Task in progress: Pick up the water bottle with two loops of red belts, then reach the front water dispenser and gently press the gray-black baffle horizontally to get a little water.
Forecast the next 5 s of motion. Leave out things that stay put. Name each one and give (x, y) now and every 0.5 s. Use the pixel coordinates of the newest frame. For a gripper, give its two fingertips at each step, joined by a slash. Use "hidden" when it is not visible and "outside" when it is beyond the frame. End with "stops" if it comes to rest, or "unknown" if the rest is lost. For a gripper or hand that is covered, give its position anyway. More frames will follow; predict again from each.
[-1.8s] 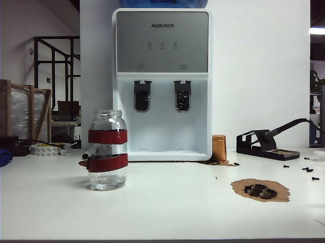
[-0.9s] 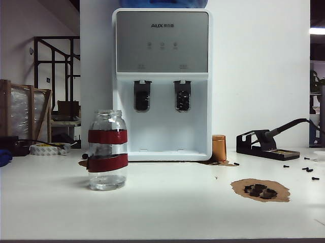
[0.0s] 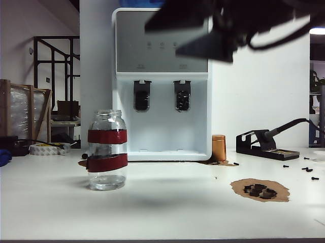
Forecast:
clear bottle with two red bands: (108, 150) (108, 150) (108, 150) (107, 150) (105, 150) (105, 150) (106, 150) (107, 149) (110, 142) (131, 132) (169, 121)
robot's right gripper: (144, 27)/(176, 52) (150, 85)/(188, 94) (114, 143)/(152, 143) (92, 146)/(130, 145) (87, 154)/(125, 152) (86, 164)/(124, 161) (87, 164)/(125, 160) (92, 163)/(119, 160) (91, 161)/(119, 159) (117, 143)/(144, 141) (159, 130)/(187, 128)

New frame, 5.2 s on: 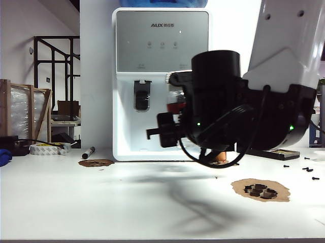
clear bottle with two red bands: (180, 120) (185, 113) (188, 112) (182, 109) (183, 110) (189, 114) (185, 112) (184, 111) (185, 111) stops
robot's right gripper: (173, 129)/(200, 126) (173, 121)/(198, 119) (178, 123)/(201, 123) (172, 120)/(194, 120) (176, 120)/(198, 119) (178, 123)/(201, 122) (174, 122)/(196, 121) (174, 120)/(196, 120) (175, 120)/(197, 120) (178, 124)/(200, 123) (172, 117)/(194, 117)

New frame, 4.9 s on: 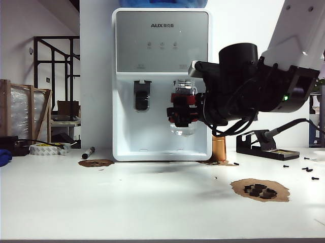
clear bottle with two red bands: (184, 108) (188, 111) (215, 104) (228, 127) (218, 144) (209, 151) stops
robot's right gripper: (174, 117)/(195, 117) (177, 121)/(200, 120) (203, 116)/(229, 116) (218, 139)/(244, 138) (210, 168)/(235, 165) (199, 167)/(224, 165) (201, 169)/(226, 166) (199, 182)/(232, 178) (203, 180)/(239, 176) (250, 138)/(257, 138) (270, 79)/(272, 79)

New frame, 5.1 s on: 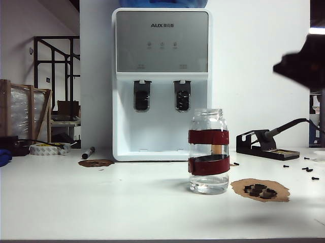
robot's right gripper: (276, 67)/(278, 67) (316, 16)/(319, 16) outside outside outside outside outside outside outside outside outside

